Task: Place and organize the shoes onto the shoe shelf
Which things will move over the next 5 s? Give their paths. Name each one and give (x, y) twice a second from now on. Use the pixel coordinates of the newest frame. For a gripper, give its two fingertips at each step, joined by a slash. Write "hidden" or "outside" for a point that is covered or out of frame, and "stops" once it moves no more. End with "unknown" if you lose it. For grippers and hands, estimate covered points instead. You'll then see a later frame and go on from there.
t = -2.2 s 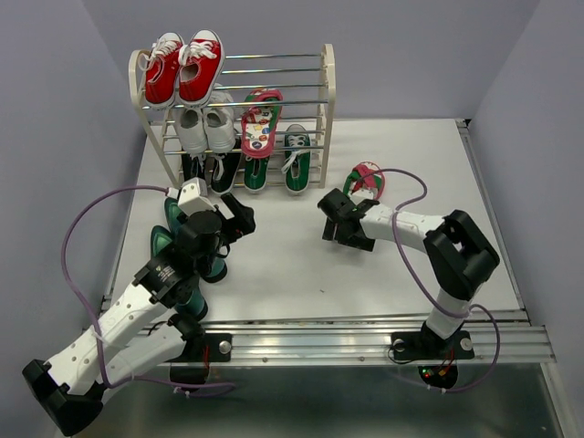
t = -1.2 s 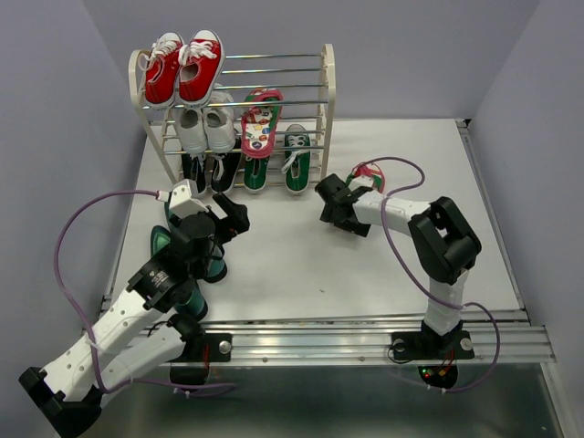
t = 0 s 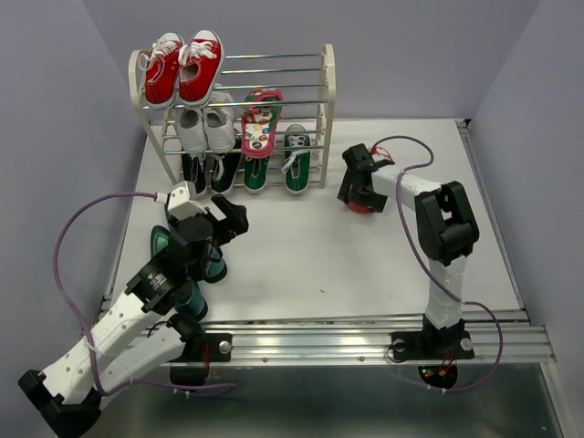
pink and green flip-flop: (369, 181) (372, 183) (376, 187) (372, 199) (368, 210) (363, 222) (363, 222) (363, 220) (356, 209) (322, 194) (307, 170)
robot's right gripper: (348, 201)/(374, 210) (350, 199)/(375, 206) (364, 208)/(390, 210) (357, 227)/(383, 228) (354, 247)/(383, 250) (352, 242)/(381, 243) (352, 242)/(381, 242) (356, 241)/(377, 241) (350, 225)/(374, 222) (326, 230)/(344, 220) (306, 190)/(329, 185)

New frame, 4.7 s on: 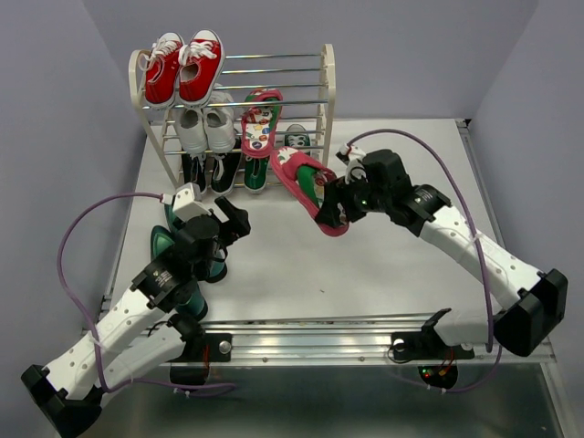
pink and green flip-flop: (308, 190) (307, 160) (305, 138) (304, 116) (303, 104) (301, 113) (299, 121) stops
robot's left gripper: (217, 223)/(245, 211) (215, 222)/(243, 210) (215, 222)/(244, 210) (215, 223)/(244, 211) (215, 223)/(244, 211) (215, 225)/(243, 213) (212, 238)/(238, 222) (207, 259)/(232, 238) (202, 274)/(224, 250) (193, 275)/(206, 249) (201, 266)/(201, 266)
robot's right gripper: (316, 218)/(335, 209) (303, 183)/(328, 180) (293, 165)/(319, 166) (286, 142)/(312, 146) (286, 134)/(312, 138) (281, 136)/(313, 137) (280, 133)/(313, 134) (284, 161)/(316, 157) (291, 179)/(321, 172) (294, 183)/(323, 174) (301, 179)/(332, 171)

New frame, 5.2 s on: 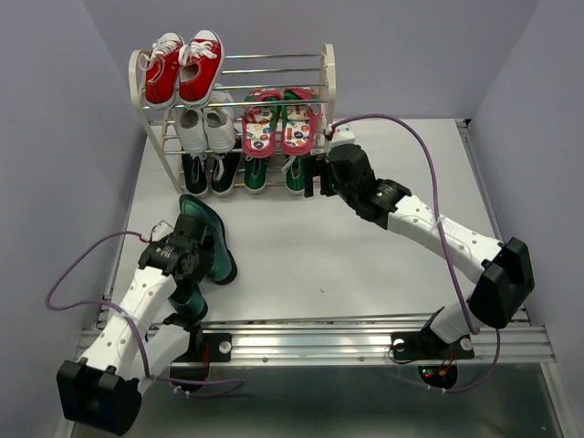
shiny green loafer: (209, 239) (259, 250) (299, 246) (351, 153) (293, 61) (286, 44) (282, 47) (287, 50) (296, 60) (297, 68) (297, 68)
robot's left gripper: (207, 269)/(207, 269) (230, 274)/(230, 274) (262, 262)/(262, 262) (293, 176)/(293, 176) (254, 105)/(254, 105) (252, 86)/(252, 86) (266, 97)/(266, 97) (271, 99)/(271, 99) (277, 97)/(287, 86) (285, 88)/(300, 71) (243, 126)/(272, 101)
robot's right gripper: (304, 178)/(335, 171) (319, 190)/(351, 184) (377, 178)/(410, 186) (415, 189)/(444, 206) (408, 192)/(438, 207) (407, 193)/(437, 208) (402, 194)/(432, 208) (399, 196)/(429, 209) stops

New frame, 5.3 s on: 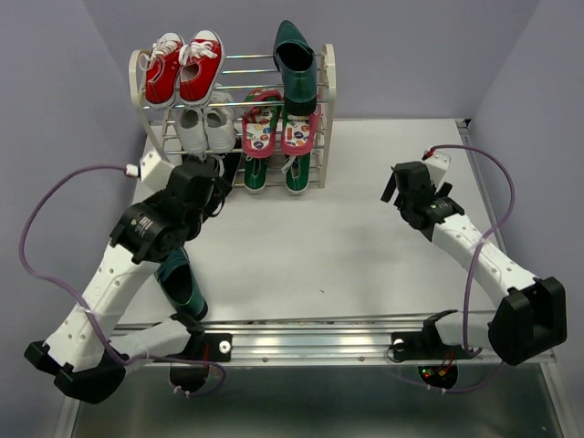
shiny green loafer: (178, 273) (178, 273) (176, 268) (216, 254) (263, 239) (309, 225) (315, 229) stops
robot's left gripper: (198, 207)/(223, 180) (181, 282)/(197, 253) (183, 262)/(185, 256) (203, 256)/(203, 256) (287, 242)/(287, 242) (318, 227)/(318, 227) (321, 227)/(343, 228) (294, 216)/(325, 222) (287, 238)/(315, 247) (291, 240)/(318, 251) (288, 247)/(313, 256)
robot's right gripper: (394, 191)/(424, 203) (387, 195)/(418, 206) (385, 196)/(415, 206) (383, 198)/(414, 207) (383, 198)/(414, 207) (387, 199)/(417, 208) (400, 210)/(432, 220) (400, 212)/(432, 221) (398, 216)/(430, 223) stops

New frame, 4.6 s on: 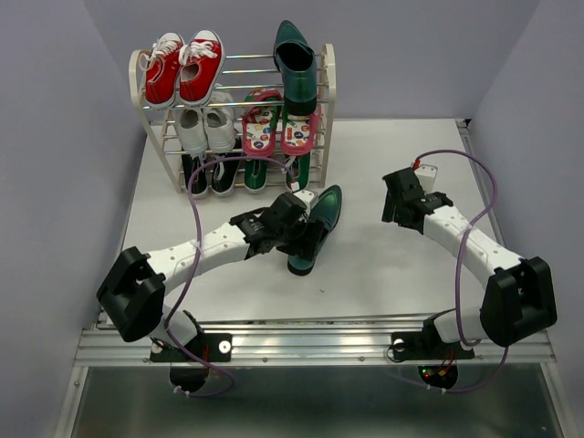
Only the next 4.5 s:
shiny green loafer: (315, 230) (315, 230) (324, 208) (334, 184) (360, 107) (267, 44) (243, 45) (244, 62) (247, 69) (247, 69)
robot's left gripper: (289, 243)/(316, 253) (293, 248)/(311, 255) (300, 252)/(300, 253) (300, 221)/(302, 222) (315, 159)/(317, 160) (260, 84)/(263, 84) (239, 83)/(241, 83) (231, 80)/(243, 77) (228, 75)/(254, 67) (217, 78)/(253, 67)
robot's right gripper: (396, 216)/(428, 223) (395, 218)/(426, 224) (394, 218)/(426, 224) (407, 209)/(438, 220) (407, 210)/(439, 220) (406, 209)/(437, 220) (405, 210)/(437, 220) (405, 210)/(436, 221) (404, 211)/(435, 221) (400, 211)/(431, 221)

